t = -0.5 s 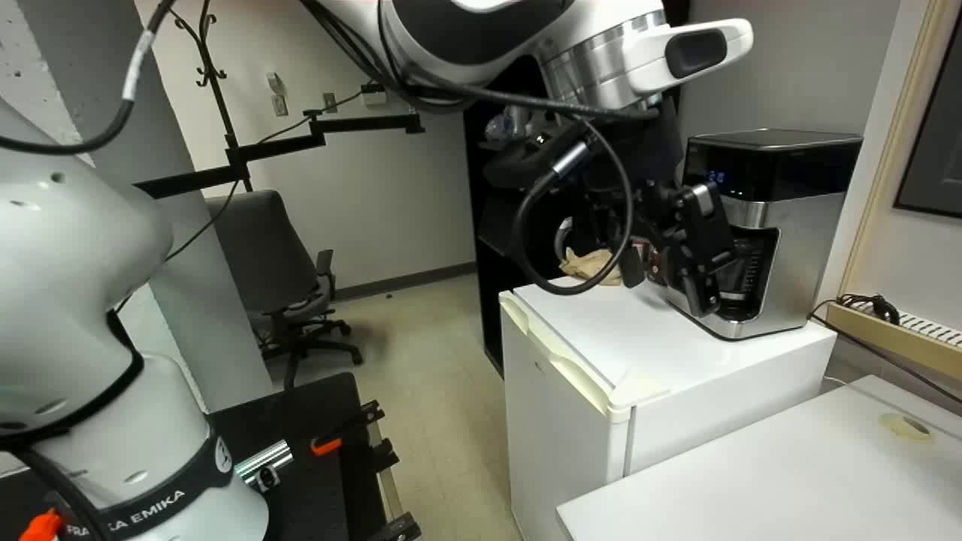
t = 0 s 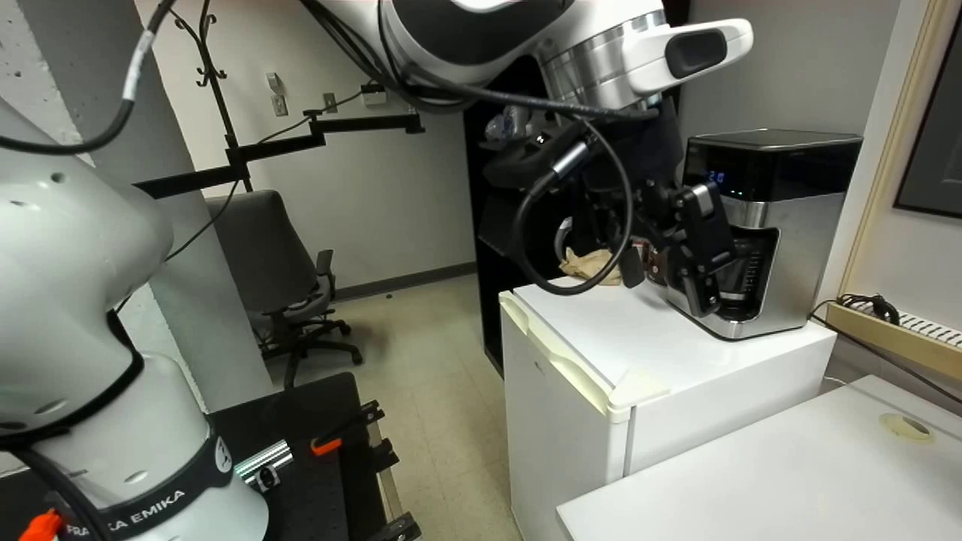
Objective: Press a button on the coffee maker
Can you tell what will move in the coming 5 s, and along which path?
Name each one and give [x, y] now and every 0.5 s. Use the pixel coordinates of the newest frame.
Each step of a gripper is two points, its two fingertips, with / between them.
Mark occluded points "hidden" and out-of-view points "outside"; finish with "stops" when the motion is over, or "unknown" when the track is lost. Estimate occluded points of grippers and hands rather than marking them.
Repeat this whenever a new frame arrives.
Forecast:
gripper: [707, 314]/[640, 288] [704, 310]/[638, 286] [701, 280]/[635, 268] [715, 259]/[666, 261] [706, 246]/[698, 248] [717, 227]/[717, 228] [723, 219]/[722, 219] [725, 209]/[724, 210] [732, 210]/[732, 210] [731, 209]/[730, 209] [727, 219]/[726, 219]

